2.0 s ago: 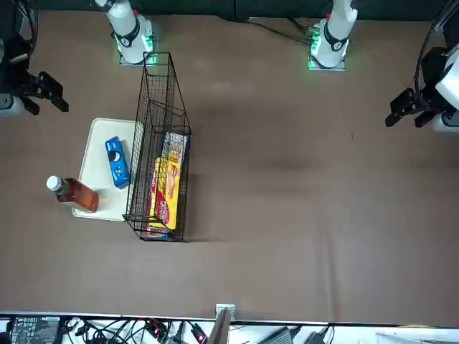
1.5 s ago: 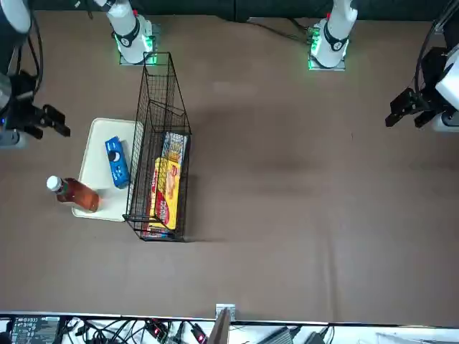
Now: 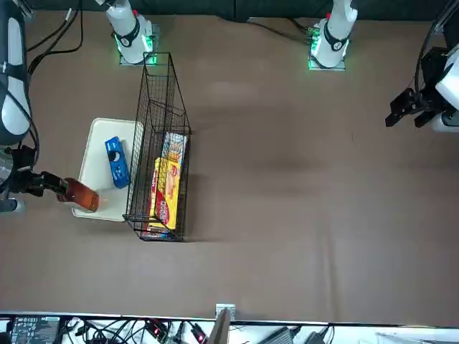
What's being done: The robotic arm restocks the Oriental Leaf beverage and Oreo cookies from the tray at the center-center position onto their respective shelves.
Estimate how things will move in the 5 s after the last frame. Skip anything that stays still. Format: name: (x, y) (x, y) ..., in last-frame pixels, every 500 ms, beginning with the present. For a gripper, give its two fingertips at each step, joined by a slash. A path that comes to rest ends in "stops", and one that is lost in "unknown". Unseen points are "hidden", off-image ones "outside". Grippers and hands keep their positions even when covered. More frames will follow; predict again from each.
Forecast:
tea bottle with white cap: (75, 194) (75, 194) (75, 194) (75, 194) (75, 194) (75, 194) (75, 193) (74, 184) (74, 167) (80, 151) (85, 134)
left gripper: (66, 190)/(41, 195) (66, 189)/(43, 192) (67, 188)/(46, 190) (66, 186)/(49, 188) (65, 185)/(54, 188) (66, 186)/(57, 190) (66, 186)/(57, 190) (63, 175)/(55, 180) (58, 155)/(50, 160) (57, 136)/(49, 142) (56, 118)/(48, 124)

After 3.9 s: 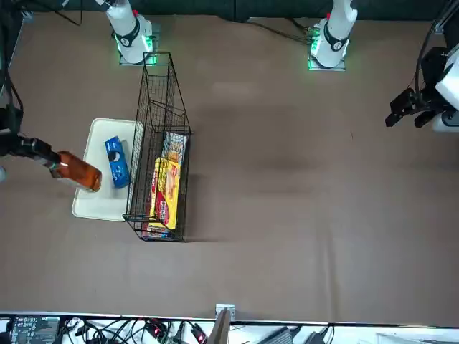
tea bottle with white cap: (73, 170) (79, 153) (84, 137) (93, 127) (107, 128) (121, 129) (132, 126) (140, 126) (148, 131) (154, 136) (157, 137)
left gripper: (58, 158)/(50, 163) (57, 140)/(49, 145) (56, 121)/(48, 127) (61, 109)/(53, 115) (77, 112)/(70, 117) (93, 113)/(87, 118) (107, 111)/(102, 116) (117, 113)/(112, 117) (126, 119)/(122, 123) (132, 123)/(128, 129) (135, 124)/(131, 129)

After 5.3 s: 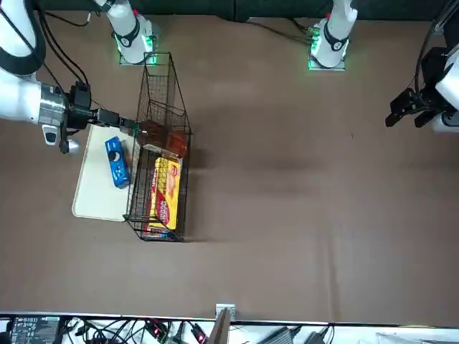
left gripper: (136, 125)/(132, 130) (130, 123)/(127, 131) (117, 124)/(114, 128) (113, 124)/(108, 129) (113, 131)/(104, 138) (114, 138)/(100, 148) (116, 145)/(99, 156) (121, 151)/(104, 162) (126, 156)/(109, 167) (128, 160)/(113, 170) (128, 159)/(113, 170)

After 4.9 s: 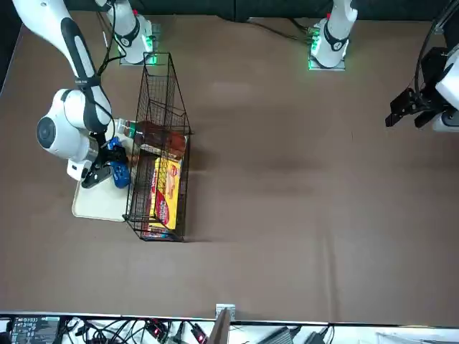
blue Oreo box: (118, 163) (118, 162) (119, 162) (119, 162) (118, 162) (106, 158) (88, 152) (70, 136) (70, 116) (90, 94) (119, 85)
left gripper: (128, 159)/(113, 170) (128, 159)/(113, 168) (127, 159)/(114, 167) (127, 158)/(115, 166) (125, 158)/(113, 165) (113, 156)/(99, 162) (96, 152)/(78, 158) (79, 138)/(57, 143) (78, 121)/(55, 122) (98, 99)/(75, 97) (127, 89)/(104, 88)

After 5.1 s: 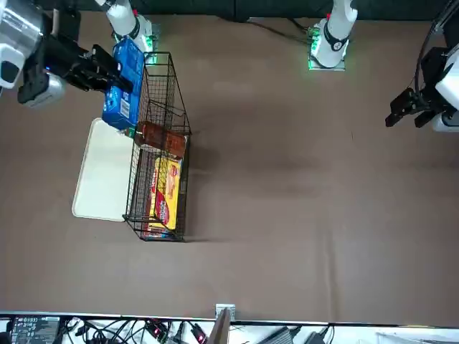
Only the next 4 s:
blue Oreo box: (124, 84) (136, 103) (147, 123) (155, 135) stops
left gripper: (132, 88)/(109, 87) (141, 96)/(122, 98) (151, 105)/(135, 109) (149, 112)/(134, 117) (126, 115)/(103, 119) (97, 118)/(67, 123) (73, 116)/(42, 124) (67, 112)/(36, 117) (67, 105)/(37, 110)

